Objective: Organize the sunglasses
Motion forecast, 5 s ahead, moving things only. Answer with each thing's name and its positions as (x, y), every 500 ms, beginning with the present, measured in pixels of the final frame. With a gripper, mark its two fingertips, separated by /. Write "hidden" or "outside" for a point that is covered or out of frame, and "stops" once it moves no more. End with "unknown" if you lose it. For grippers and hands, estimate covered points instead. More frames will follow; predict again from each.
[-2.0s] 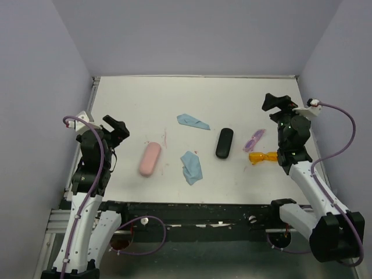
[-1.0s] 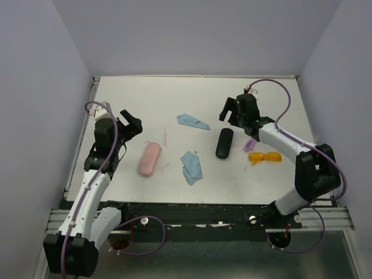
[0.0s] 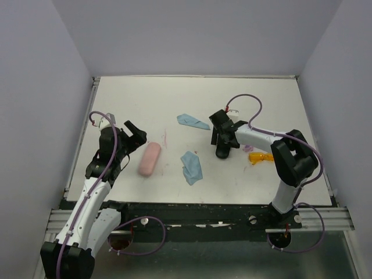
black glasses case: (224, 143) (217, 140) (201, 142) (194, 145) (191, 147) (190, 148) (189, 148) (189, 146) (189, 148) (194, 138) (218, 135)
robot's left gripper: (130, 142)/(145, 132) (134, 143)/(149, 136) (172, 142)/(180, 147) (181, 137)/(188, 142) (184, 135)/(191, 141) (185, 134)/(190, 141) (179, 139)/(185, 149) (176, 137)/(183, 144) (170, 140)/(176, 143) (161, 139)/(176, 143) (150, 148)/(166, 146)
robot's right gripper: (217, 143)/(232, 145) (212, 142)/(223, 143) (191, 145)/(194, 140) (191, 150)/(191, 145) (188, 152)/(187, 147) (188, 152)/(186, 146) (190, 153)/(188, 146) (189, 147)/(189, 142) (188, 146)/(189, 142) (193, 128)/(200, 128) (221, 126)/(229, 130)

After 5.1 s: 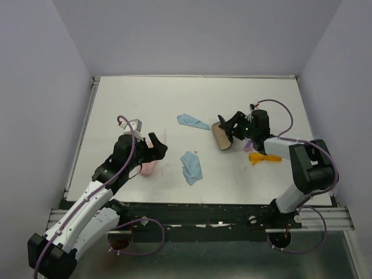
light blue cleaning cloth: (192, 167) (192, 167) (192, 167) (192, 167) (192, 167) (192, 167) (192, 167) (192, 167) (188, 167) (176, 162) (182, 166)
robot's left gripper: (149, 149)/(166, 147) (150, 149)/(167, 147) (150, 150)/(167, 147) (151, 151)/(167, 148) (153, 152)/(170, 149) (154, 153)/(170, 150) (154, 156)/(170, 153) (152, 164)/(167, 160) (149, 165)/(165, 161) (143, 166)/(158, 160) (145, 170)/(161, 163)
robot's right gripper: (221, 126)/(228, 130) (219, 127)/(225, 131) (219, 130)/(229, 136) (223, 129)/(235, 135) (222, 139)/(233, 145) (212, 144)/(222, 148) (204, 151)/(217, 153) (197, 172)/(207, 171) (191, 171)/(191, 171) (163, 149)/(163, 149) (212, 159)/(224, 160)

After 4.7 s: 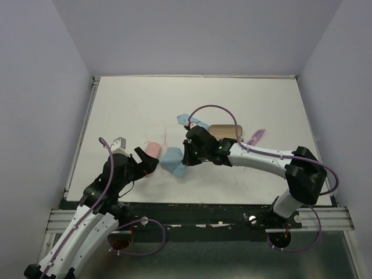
light blue cleaning cloth: (174, 162) (188, 169) (193, 171) (193, 171) (193, 171) (193, 172) (193, 172) (192, 172) (192, 171) (194, 176) (193, 173)
robot's left gripper: (143, 167)/(158, 160) (148, 172)/(164, 165) (164, 181)/(178, 177) (175, 183)/(182, 182) (182, 182)/(182, 182) (182, 182)/(182, 182) (181, 182)/(181, 182) (182, 182)/(182, 182) (183, 178)/(183, 178) (185, 172)/(185, 172) (182, 178)/(182, 178)
robot's right gripper: (184, 161)/(184, 161) (208, 161)/(220, 161) (207, 178)/(217, 179) (207, 179)/(214, 181) (207, 181)/(213, 182) (204, 182)/(208, 183) (206, 181)/(210, 182) (205, 181)/(205, 181) (204, 179)/(204, 179) (200, 177)/(200, 177) (200, 178)/(200, 178)

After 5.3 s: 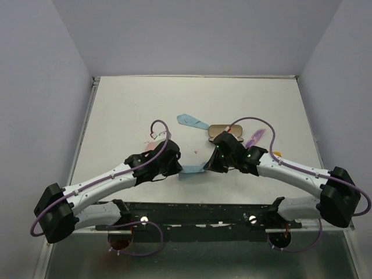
light blue cleaning cloth: (193, 171) (191, 156) stops
robot's left gripper: (181, 168)/(181, 168) (181, 145)/(181, 145) (178, 148)/(178, 148) (178, 154)/(178, 154) (178, 156)/(178, 156) (177, 159)/(177, 159) (170, 162)/(178, 159) (167, 159)/(180, 155) (171, 158)/(179, 156) (176, 157)/(179, 157) (180, 158)/(180, 158)
robot's right gripper: (205, 167)/(205, 167) (205, 149)/(205, 149) (200, 149)/(200, 149) (201, 154)/(201, 154) (201, 155)/(201, 155) (203, 159)/(203, 159) (203, 154)/(208, 157) (203, 151)/(210, 153) (204, 152)/(212, 153) (205, 154)/(211, 155) (203, 155)/(209, 156)

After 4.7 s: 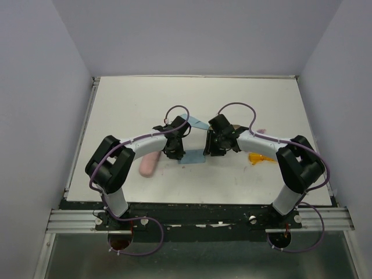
light blue cleaning cloth: (191, 156) (191, 156) (191, 156) (191, 155) (198, 146) (213, 133) (222, 130) (223, 133) (224, 134) (225, 132) (226, 130)
robot's left gripper: (179, 158)/(180, 158) (180, 158)/(180, 158) (180, 158)/(180, 158) (179, 158)/(179, 158) (188, 146)/(188, 146) (206, 131)/(206, 131) (214, 130)/(214, 130) (215, 133)/(215, 133) (214, 132)/(214, 132) (214, 133)/(214, 133) (213, 129)/(213, 129)
robot's right gripper: (204, 153)/(211, 154) (201, 155)/(206, 156) (200, 155)/(201, 155) (200, 154)/(200, 154) (201, 142)/(201, 142) (220, 130)/(220, 130) (230, 128)/(230, 128) (231, 131)/(231, 131) (234, 133)/(234, 133) (236, 132)/(236, 132) (237, 128)/(237, 128)

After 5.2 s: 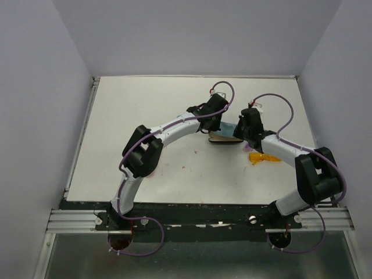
robot's left gripper: (215, 127)/(215, 127) (213, 131)/(213, 131) (213, 134)/(213, 134) (213, 131)/(213, 131) (211, 134)/(213, 134) (208, 132)/(212, 132) (198, 131)/(203, 131) (193, 135)/(198, 135) (193, 134)/(198, 134) (192, 136)/(197, 136) (190, 137)/(195, 136)
robot's right gripper: (236, 130)/(236, 130) (237, 131)/(237, 131) (238, 132)/(238, 132) (238, 131)/(238, 131) (237, 131)/(237, 132) (235, 130)/(240, 131) (233, 128)/(237, 129) (223, 130)/(225, 130) (221, 124)/(223, 125) (222, 125)/(224, 125) (216, 128)/(217, 128)

